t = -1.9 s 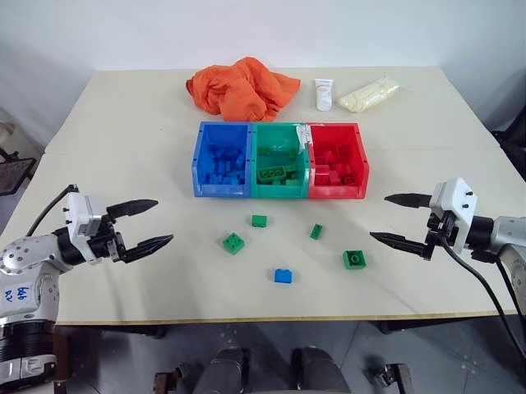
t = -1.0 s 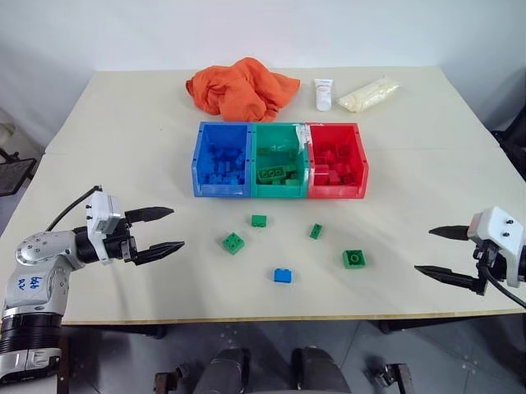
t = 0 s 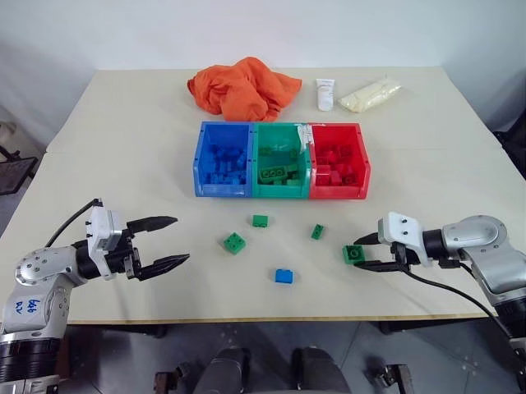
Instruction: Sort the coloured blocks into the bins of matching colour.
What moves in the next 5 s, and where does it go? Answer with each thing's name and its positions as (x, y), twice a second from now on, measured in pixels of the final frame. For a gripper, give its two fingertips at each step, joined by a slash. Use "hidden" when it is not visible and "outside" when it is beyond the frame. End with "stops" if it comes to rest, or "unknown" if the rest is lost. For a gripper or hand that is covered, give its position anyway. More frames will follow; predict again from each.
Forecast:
green square block with hollow underside: (353, 254) (329, 186) (281, 160) (269, 156) (272, 156) (274, 155) (273, 156) stops
small narrow green block: (317, 231) (315, 231) (313, 232) (313, 230) (315, 230) (317, 231) (316, 231) (300, 195) (281, 167) (259, 162) (257, 160)
left gripper: (178, 219)/(190, 255) (180, 216)/(193, 252) (183, 208)/(196, 245) (185, 206)/(199, 242) (188, 207)/(201, 243) (188, 209)/(201, 245) (188, 214)/(202, 250) (188, 210)/(203, 247) (189, 207)/(204, 244) (192, 205)/(205, 242) (181, 208)/(193, 245)
right gripper: (353, 243)/(353, 264) (336, 181)/(329, 200) (297, 135)/(284, 162) (309, 165)/(301, 201) (328, 194)/(323, 231) (318, 212)/(317, 247) (309, 222)/(309, 241) (294, 187)/(293, 204) (293, 161)/(289, 186) (298, 161)/(293, 196) (379, 211)/(375, 249)

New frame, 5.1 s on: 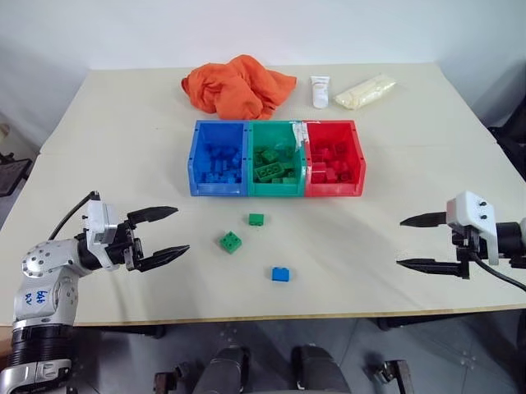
green square block with hollow underside: (270, 155) (272, 156) (275, 155) (270, 155) hidden hidden (256, 154) (266, 155) (274, 155) (270, 155) (274, 155)
small narrow green block: (258, 160) (261, 160) (262, 160) (259, 160) hidden hidden (246, 162) (255, 160) (262, 160) (258, 160) (262, 160)
blue block: (280, 274) (282, 274) (283, 274) (272, 257) (233, 169) (215, 163) (219, 160) (229, 158) (238, 158) (233, 158) (237, 158)
green square four-stud block: (230, 242) (233, 242) (233, 242) (231, 242) (225, 244) (218, 246) (220, 245) (228, 244) (233, 242) stops
green rectangular block: (256, 219) (258, 219) (259, 219) (256, 219) (250, 221) (243, 222) (246, 222) (253, 221) (259, 219) stops
left gripper: (178, 209)/(190, 246) (187, 210)/(197, 248) (194, 217)/(205, 255) (193, 218)/(205, 256) (192, 209)/(205, 247) (192, 208)/(205, 245) (186, 210)/(201, 245) (128, 250)/(150, 285) (141, 243)/(161, 282) (221, 219)/(233, 254) (236, 227)/(244, 251)
right gripper: (399, 223)/(395, 262) (330, 236)/(334, 275) (276, 255)/(284, 291) (271, 249)/(272, 263) (235, 162)/(231, 176) (213, 121)/(200, 144) (258, 158)/(254, 188) (343, 200)/(341, 224) (340, 197)/(338, 222) (340, 197)/(334, 222) (349, 199)/(340, 222)

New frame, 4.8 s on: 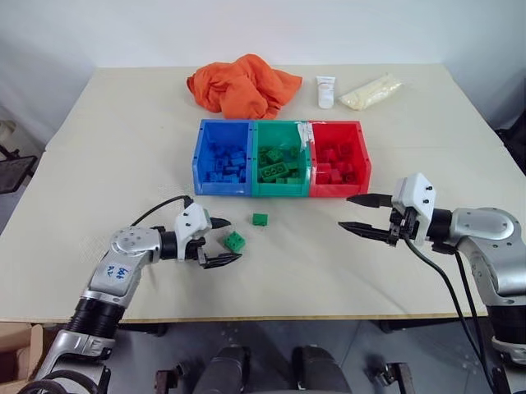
green square four-stud block: (234, 241) (233, 240) (259, 160) (287, 170) (283, 170) (285, 170) stops
green rectangular block: (260, 219) (259, 219) (265, 218) (262, 218) (258, 219) (260, 219) (262, 219) (261, 219) (263, 219) (279, 181) (284, 145)
left gripper: (231, 223)/(242, 254) (242, 232)/(247, 247) (263, 150)/(275, 165) (284, 130)/(303, 159) (216, 167)/(230, 201) (176, 206)/(189, 243) (194, 224)/(204, 261) (252, 210)/(258, 245) (263, 210)/(267, 231) (273, 177)/(279, 190) (279, 140)/(288, 153)
right gripper: (346, 199)/(337, 222) (353, 199)/(344, 222) (363, 191)/(350, 215) (381, 181)/(363, 203) (373, 185)/(362, 219) (365, 185)/(359, 225) (361, 187)/(356, 227) (367, 199)/(360, 239) (376, 204)/(365, 244) (382, 204)/(367, 242) (388, 202)/(369, 240)

